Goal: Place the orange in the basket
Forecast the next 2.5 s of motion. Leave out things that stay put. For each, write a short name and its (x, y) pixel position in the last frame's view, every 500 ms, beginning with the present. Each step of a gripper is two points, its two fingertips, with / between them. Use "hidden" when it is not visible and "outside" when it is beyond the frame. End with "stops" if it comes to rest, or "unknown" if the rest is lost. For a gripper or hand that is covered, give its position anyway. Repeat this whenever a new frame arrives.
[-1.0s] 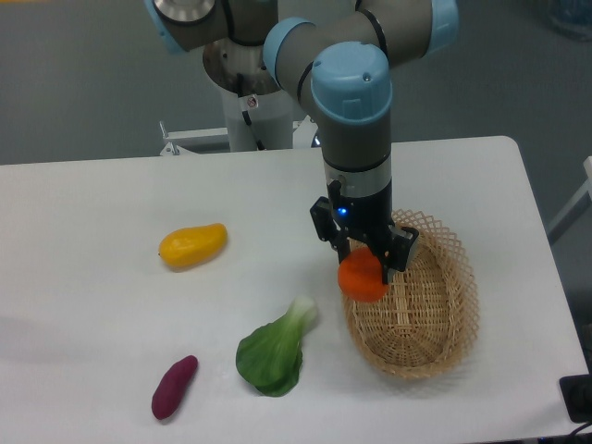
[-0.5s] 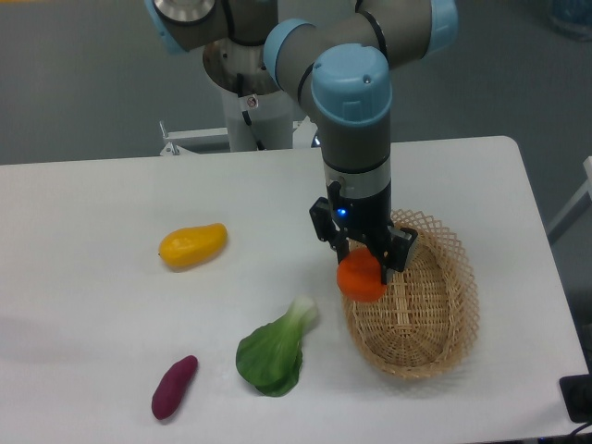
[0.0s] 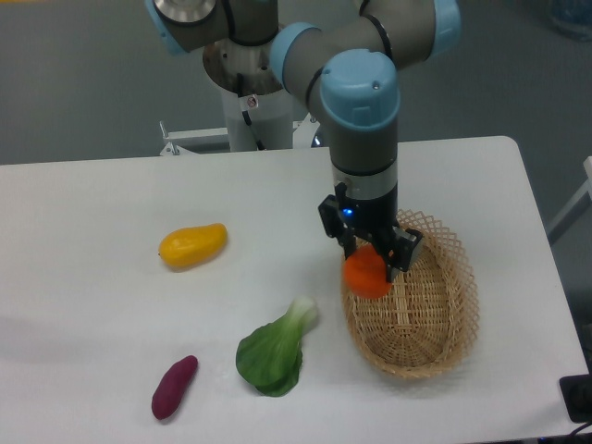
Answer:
orange: (367, 273) (400, 285) (390, 284) (383, 281) stops
gripper: (386, 275)/(350, 259) (421, 288)/(390, 269) (414, 292)/(382, 277) (401, 283)/(371, 268) (412, 285)/(367, 263) (438, 286)/(389, 264)

